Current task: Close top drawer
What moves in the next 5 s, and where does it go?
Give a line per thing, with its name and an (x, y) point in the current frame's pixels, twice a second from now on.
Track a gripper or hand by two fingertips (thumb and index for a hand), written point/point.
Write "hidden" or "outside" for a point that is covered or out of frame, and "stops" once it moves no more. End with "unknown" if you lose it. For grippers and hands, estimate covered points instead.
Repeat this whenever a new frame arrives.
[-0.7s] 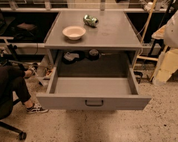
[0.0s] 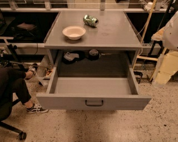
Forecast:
gray drawer with black handle: (94, 82) (94, 82) (94, 82) (94, 82) (94, 82) (94, 82) (94, 78) (93, 73) (93, 69) (93, 66) (93, 66)
black item with white tag: (73, 57) (73, 57) (73, 57) (73, 57) (73, 57) (73, 57) (73, 55) (73, 51) hidden hidden hidden
round black item with gray top: (94, 55) (94, 55) (94, 55) (94, 55) (94, 55) (94, 55) (94, 53) (93, 49) hidden hidden hidden
robot gripper with yellow fingers: (152, 38)/(157, 85) (139, 58)/(141, 106) (126, 77)/(126, 126) (115, 105)/(114, 141) (110, 116)/(108, 141) (109, 115)/(104, 141) (112, 104)/(107, 134) (104, 93)/(99, 122) (99, 87)/(93, 115) (94, 84)/(89, 110) (90, 80)/(84, 105)
human hand: outside outside outside outside outside outside outside (2, 38)/(1, 45) (4, 35)/(5, 41) (7, 32)/(8, 38) outside

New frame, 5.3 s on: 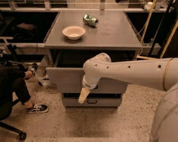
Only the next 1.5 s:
gray drawer with black handle: (93, 65) (92, 62) (92, 60) (92, 60)
robot gripper with yellow fingers: (86, 77)/(81, 102) (87, 73)/(81, 97) (87, 67)/(81, 91) (86, 58)/(79, 80)

